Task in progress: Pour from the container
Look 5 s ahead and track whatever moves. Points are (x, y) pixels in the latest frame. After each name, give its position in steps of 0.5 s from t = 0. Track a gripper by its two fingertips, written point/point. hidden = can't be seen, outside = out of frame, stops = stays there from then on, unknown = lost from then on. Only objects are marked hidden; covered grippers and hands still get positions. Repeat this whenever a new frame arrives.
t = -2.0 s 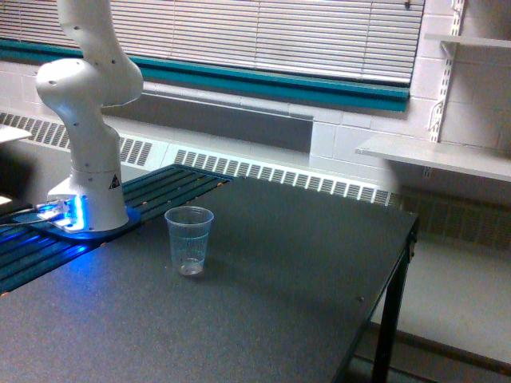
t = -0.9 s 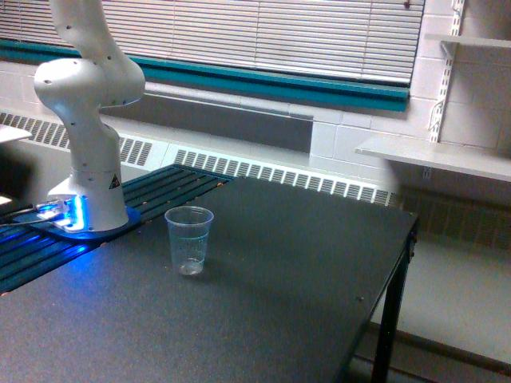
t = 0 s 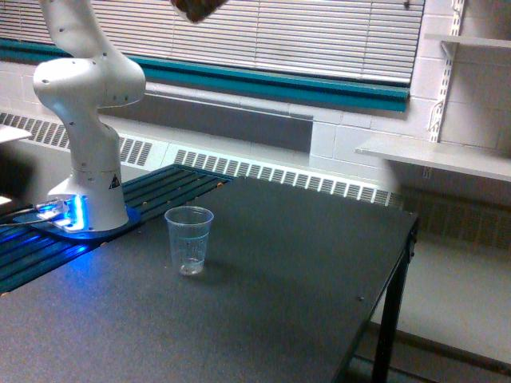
clear cup with blue tape: (206, 0) (217, 22) (200, 34) (187, 50) (184, 69) (180, 80) (174, 88) (171, 97) (171, 106) (170, 112) (169, 115)
gripper: outside (214, 30)/(218, 31) (195, 41)/(198, 42) (182, 57)/(185, 58) (180, 82)/(184, 83) (174, 89)/(178, 90) (169, 97)/(172, 97) (167, 105)/(170, 105) (167, 114)/(170, 114) (166, 119)/(169, 119) (165, 121)/(168, 121)

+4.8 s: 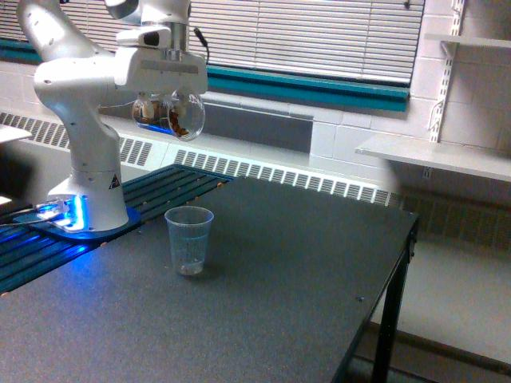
clear cup with blue tape: (169, 113) (169, 117) (168, 120) (167, 124) (165, 127) (163, 129) (163, 131) (165, 133) (166, 134) stops
gripper: (165, 120)/(168, 120) (165, 123)/(168, 123) (164, 127)/(167, 127) (162, 130)/(165, 130) (159, 133)/(162, 133) (158, 134)/(161, 134) (158, 136)/(162, 136) (160, 138)/(163, 138) (162, 139)/(165, 139) (161, 140)/(164, 140) (159, 142)/(162, 142)

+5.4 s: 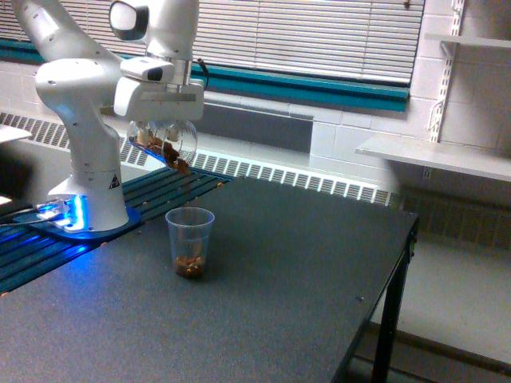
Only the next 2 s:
clear cup with blue tape: (163, 139) (162, 143) (164, 148) (165, 155) (166, 161)
gripper: (159, 144)/(162, 144) (158, 148)/(161, 148) (159, 152)/(162, 152) (161, 158)/(164, 158) (161, 164)/(164, 164)

